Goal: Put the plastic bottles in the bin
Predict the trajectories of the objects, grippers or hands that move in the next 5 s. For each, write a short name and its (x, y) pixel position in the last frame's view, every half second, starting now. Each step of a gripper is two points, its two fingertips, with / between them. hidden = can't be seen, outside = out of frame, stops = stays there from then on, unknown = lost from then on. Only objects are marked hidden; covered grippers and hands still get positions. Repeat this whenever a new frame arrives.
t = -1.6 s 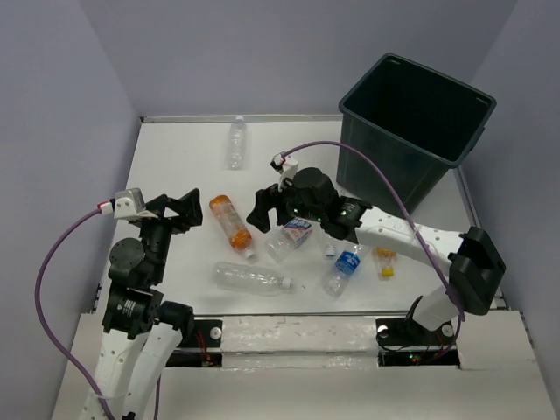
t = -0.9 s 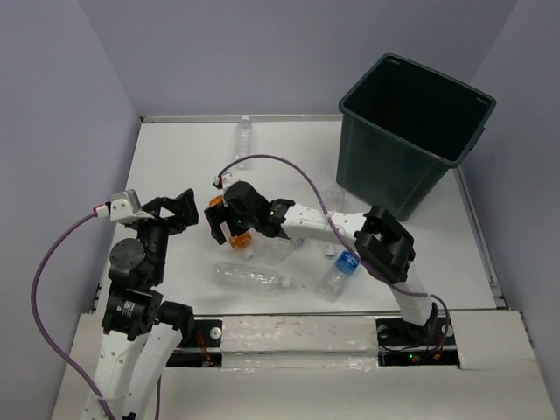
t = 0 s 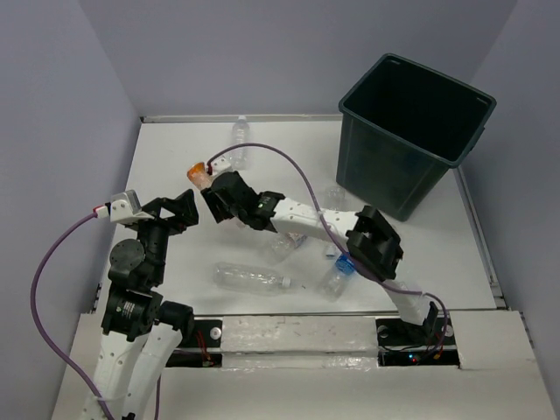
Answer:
clear bottle with white cap: (241, 143) (241, 143) (241, 143) (241, 143) (241, 143) hidden (287, 159) (294, 163) (349, 134) (406, 118) hidden
robot's left gripper: (160, 196)/(191, 187) (166, 195)/(196, 186) (198, 174)/(227, 165) (220, 146)/(248, 144) (229, 156)/(251, 157) (230, 148)/(250, 147) (275, 184)/(292, 190) (278, 193)/(301, 205) (216, 195)/(246, 204) (208, 202)/(238, 210) (169, 203)/(201, 198)
robot's right gripper: (215, 205)/(233, 194) (366, 50)/(395, 52) (415, 78)/(451, 86) (402, 97)/(435, 100) (341, 132)/(368, 126) (306, 144)/(331, 138) (287, 157)/(304, 154) (281, 161)/(291, 160) (408, 54)/(430, 61) (406, 71)/(444, 77) (240, 264)/(253, 234)

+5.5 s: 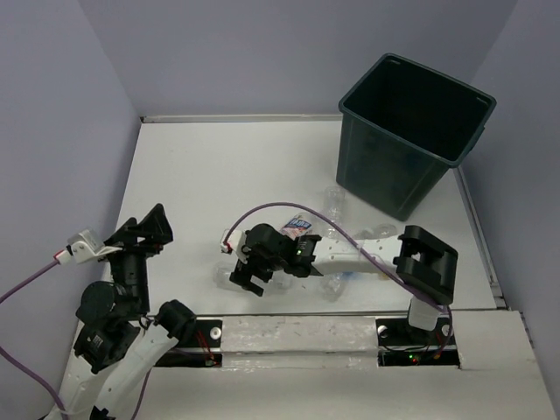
large clear bottle: (251, 278) (242, 253) (353, 108) (468, 42) hidden hidden hidden hidden hidden hidden hidden
bottle with blue, white and orange label: (291, 235) (291, 235) (291, 235) (291, 235) (291, 235) (291, 235) (292, 222) (293, 201) (306, 168) (359, 107) (413, 112)
robot's left gripper: (134, 214)/(161, 201) (141, 209)/(169, 197) (207, 196)/(236, 196) (268, 211)/(295, 219) (278, 220)/(304, 234) (272, 231)/(293, 242) (265, 223)/(289, 230) (276, 214)/(298, 222) (272, 213)/(300, 225) (271, 221)/(299, 231) (300, 218)/(328, 226)
robot's right gripper: (243, 287)/(252, 258) (238, 274)/(245, 259) (358, 87)/(381, 82) (421, 72)/(460, 78) (398, 120)/(428, 120) (344, 179)/(365, 175) (320, 197)/(338, 197) (291, 208)/(305, 206) (289, 196)/(299, 195) (336, 102)/(359, 100) (433, 64)/(474, 74)

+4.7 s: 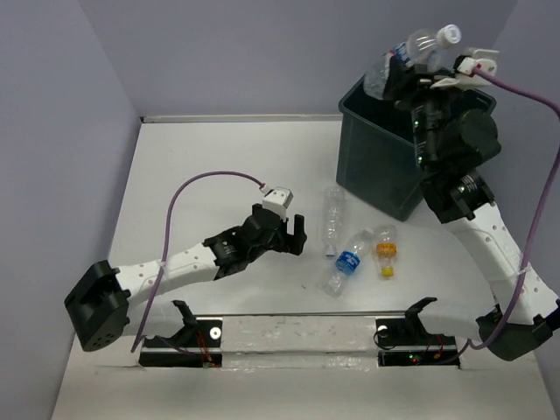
bottle with blue, white and orange label: (409, 64) (416, 135) hidden hidden hidden hidden hidden hidden hidden hidden hidden
slim clear bottle: (333, 220) (333, 220) (332, 220) (315, 217) (302, 214) (321, 169) (356, 108) (431, 114) hidden hidden hidden
blue-label bottle: (347, 264) (347, 264) (347, 264) (347, 264) (347, 264) (347, 264) (347, 264) (347, 264) (348, 262) (338, 247) (338, 219)
robot's left gripper: (277, 227)/(305, 236) (306, 220)/(333, 228) (318, 219)/(341, 227) (294, 223)/(311, 227) (291, 221)/(308, 229) (292, 223)/(313, 238) (299, 243)/(319, 262) (323, 253)/(345, 274) (331, 261)/(352, 283) (314, 262)/(333, 278) (315, 246)/(336, 259)
robot's right gripper: (397, 55)/(426, 59) (417, 79)/(456, 87) (355, 142)/(377, 138) (336, 184)/(356, 181) (313, 196)/(328, 197) (296, 203)/(305, 202) (357, 86)/(377, 85) (432, 69)/(468, 85) (410, 121)/(438, 128) (369, 187)/(387, 191) (327, 216)/(341, 219)

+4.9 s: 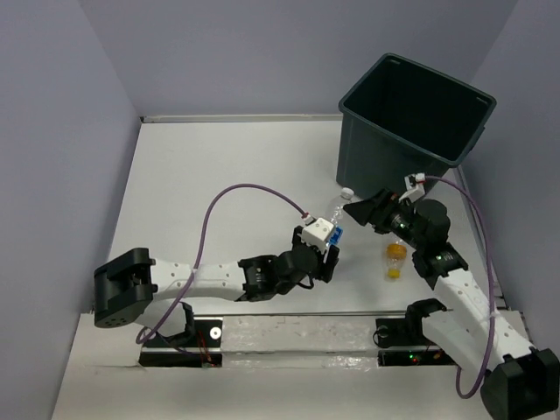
blue-label bottle: (333, 231) (356, 176) (393, 117) (424, 117) (413, 140) stops
small bottle with yellow cap: (396, 252) (389, 251) (384, 250) (392, 251) (395, 251) (366, 253) (330, 252) (323, 247) (323, 238) (344, 176) (410, 87)
robot's left gripper: (315, 246)/(336, 259) (309, 245)/(335, 263) (306, 261)/(332, 277) (358, 249)/(386, 263) (375, 250)/(403, 262) (380, 246)/(398, 253) (318, 245)/(337, 253) (318, 241)/(335, 251) (315, 236)/(333, 247) (288, 225)/(313, 237) (226, 212)/(256, 214)
robot's right gripper: (344, 205)/(359, 211) (323, 205)/(333, 207) (390, 89)/(411, 92) (422, 77)/(459, 87) (429, 86)/(466, 97) (387, 131)/(415, 134) (364, 186)/(385, 184) (326, 226)/(338, 222) (312, 225)/(321, 221) (315, 170)/(329, 167) (432, 51)/(462, 62)

